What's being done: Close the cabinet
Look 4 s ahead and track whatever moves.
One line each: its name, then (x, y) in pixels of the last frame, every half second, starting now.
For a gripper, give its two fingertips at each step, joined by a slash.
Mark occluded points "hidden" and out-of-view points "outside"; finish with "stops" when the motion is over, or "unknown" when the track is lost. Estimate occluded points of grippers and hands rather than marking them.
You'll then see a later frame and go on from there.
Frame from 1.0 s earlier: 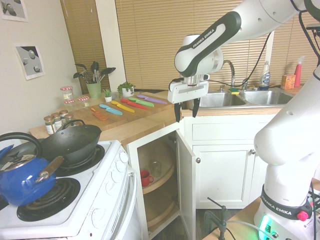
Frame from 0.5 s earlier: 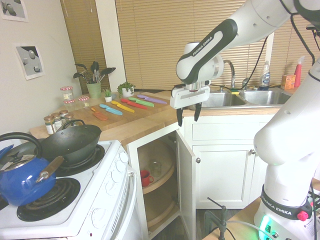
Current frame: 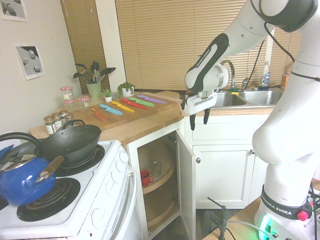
robot gripper: (193, 130)/(205, 125) (194, 136)/(205, 130) (194, 143)/(203, 135) (194, 146)/(201, 138) (194, 148)/(199, 141) (194, 148)/(198, 142) (194, 147)/(196, 144) (191, 148)/(193, 147) (184, 151)/(186, 150)

